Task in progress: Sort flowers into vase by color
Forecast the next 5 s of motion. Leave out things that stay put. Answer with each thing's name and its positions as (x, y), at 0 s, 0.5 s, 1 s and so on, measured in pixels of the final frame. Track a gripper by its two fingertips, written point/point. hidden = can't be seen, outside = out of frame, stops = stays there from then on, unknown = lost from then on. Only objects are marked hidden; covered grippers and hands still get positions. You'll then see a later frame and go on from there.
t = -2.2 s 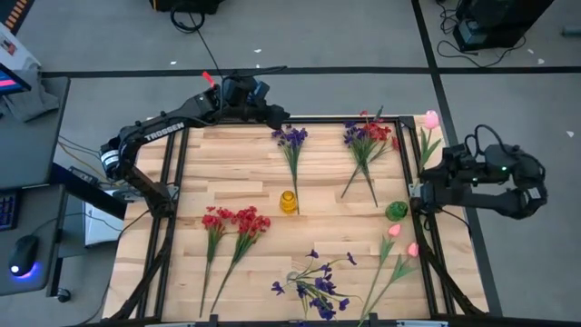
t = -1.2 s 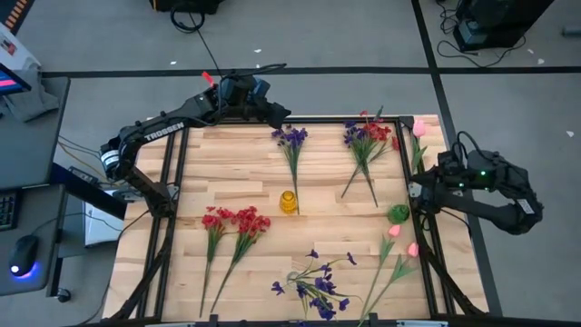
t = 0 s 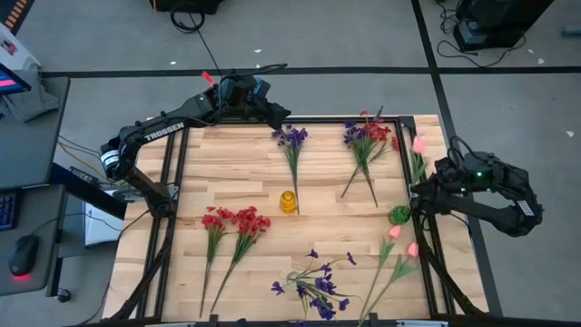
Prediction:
pink tulip: (415, 174) (395, 176) stops
purple flower bunch: (291, 154) (291, 154) (291, 154) (291, 154) (291, 154) (291, 154) (291, 154) (290, 154) (289, 154) (283, 152) (277, 149)
robot's left gripper: (282, 109)/(290, 112) (283, 109)/(290, 113) (286, 116)/(292, 120) (280, 125)/(289, 126) (277, 144)/(288, 145) (277, 155)/(286, 156) (282, 159)/(290, 160) (287, 159)/(296, 160) (281, 158)/(290, 159) (274, 160)/(282, 162) (263, 138)/(271, 140)
robot's right gripper: (411, 192)/(411, 190) (414, 197)/(414, 191) (422, 196)/(421, 190) (451, 151)/(447, 144) (425, 141)/(423, 135) (414, 129)/(414, 122) (401, 129)/(402, 122) (403, 125)/(404, 119) stops

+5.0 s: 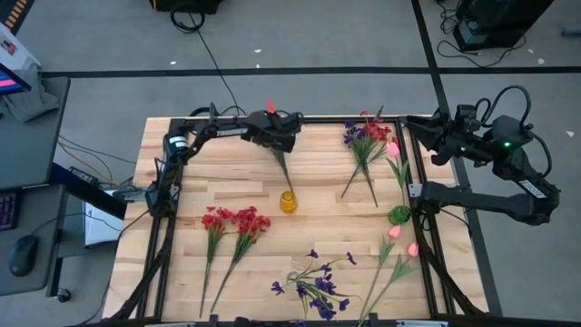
purple flower bunch: (277, 149) (278, 150) (278, 150) (279, 150) (280, 151) (283, 146) (296, 139) (333, 130) (355, 120) (345, 109) (312, 97)
robot's left gripper: (263, 138)/(271, 140) (280, 153)/(289, 151) (274, 157)/(284, 154) (273, 161)/(287, 158) (276, 161)/(285, 159) (280, 160)/(281, 159) (293, 148)/(293, 148) (325, 138)/(325, 138) (346, 142)/(346, 142) (327, 127)/(327, 128) (291, 118)/(291, 119)

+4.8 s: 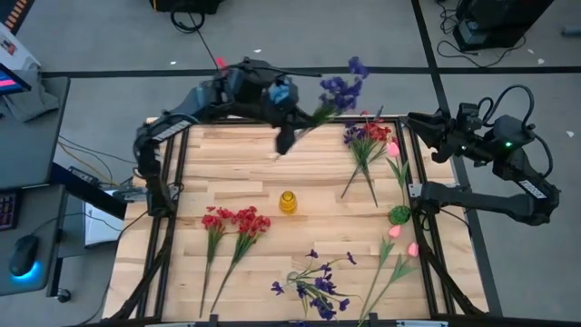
purple flower bunch: (330, 103) (295, 102) (278, 121) (276, 137) (281, 142) (284, 144) (292, 153) (295, 158) (298, 163) stops
robot's left gripper: (313, 123)/(313, 123) (278, 118)/(278, 119) (284, 149)/(284, 149) (280, 161)/(280, 161) (285, 161)/(285, 162) (288, 162)/(288, 163) (293, 170)/(293, 171) (294, 173)/(294, 176) (294, 167)/(294, 177) (286, 151)/(285, 166) (260, 163)/(259, 168)
robot's right gripper: (407, 120)/(407, 114) (408, 117)/(408, 111) (399, 114)/(400, 110) (389, 115)/(391, 110) stops

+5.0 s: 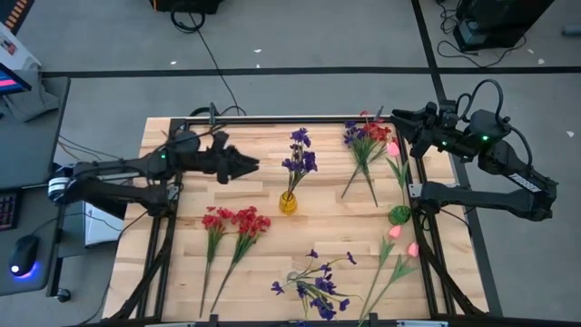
purple flower bunch: (298, 163) (298, 163) (298, 163) (298, 163) (298, 163) (298, 162) (298, 159) (298, 155) (298, 150) (305, 145) (306, 145)
yellow glass vase: (288, 203) (288, 203) (288, 203) (288, 203) (288, 203) (288, 203) (288, 203) (290, 203) (292, 207) (295, 210) (297, 212)
robot's left gripper: (260, 163)/(259, 168) (248, 184)/(252, 184) (253, 178)/(255, 184) (275, 176)/(277, 187) (286, 178)/(288, 189) (292, 178)/(294, 188) (292, 179)/(294, 184) (294, 180)/(294, 181) (296, 176)/(296, 177) (303, 174)/(303, 174) (310, 164)/(310, 165)

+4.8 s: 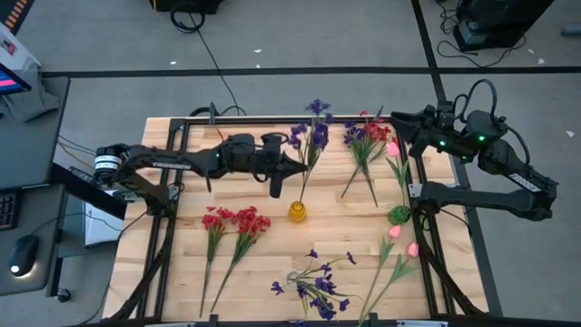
purple flower bunch: (310, 141) (301, 151) (286, 164) (278, 185) (279, 204) (285, 216) (287, 222) (295, 227) (311, 232) (315, 244) (309, 258)
robot's left gripper: (307, 168)/(307, 168) (302, 186)/(302, 186) (286, 198)/(286, 198) (280, 218)/(280, 218) (283, 239)/(283, 239) (290, 242)/(290, 242) (289, 250)/(288, 252) (291, 247)/(288, 254) (291, 249)/(283, 263) (294, 239)/(289, 251) (285, 253)/(280, 264)
robot's right gripper: (387, 119)/(389, 114) (386, 121)/(389, 116) (385, 124)/(388, 119) (385, 126)/(387, 120) (384, 127)/(387, 121) stops

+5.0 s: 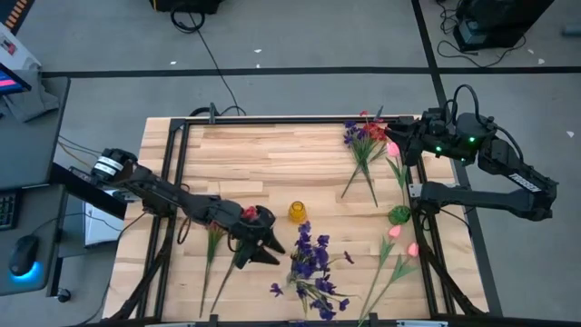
red flower bunch: (213, 241) (213, 241) (213, 241) (213, 241) (213, 241) (213, 241) (215, 232) (217, 217) (222, 177) (235, 163) (263, 161)
robot's left gripper: (285, 253)/(280, 264) (250, 236)/(256, 241) (218, 237)/(228, 242) (200, 240)/(212, 243) (208, 245)/(220, 248) (204, 246)/(216, 248) (210, 247)/(212, 248) (217, 233)/(218, 233) (229, 179)/(229, 179) (247, 168)/(247, 169) (276, 170)/(276, 171)
robot's right gripper: (383, 131)/(386, 125) (383, 131)/(386, 125) (383, 130)/(387, 124) (384, 127)/(389, 121) (385, 125)/(390, 119) (385, 125)/(390, 119) (385, 125)/(390, 119) (385, 124)/(390, 118) (385, 124)/(390, 118) (387, 118)/(391, 113) (388, 117)/(391, 112)

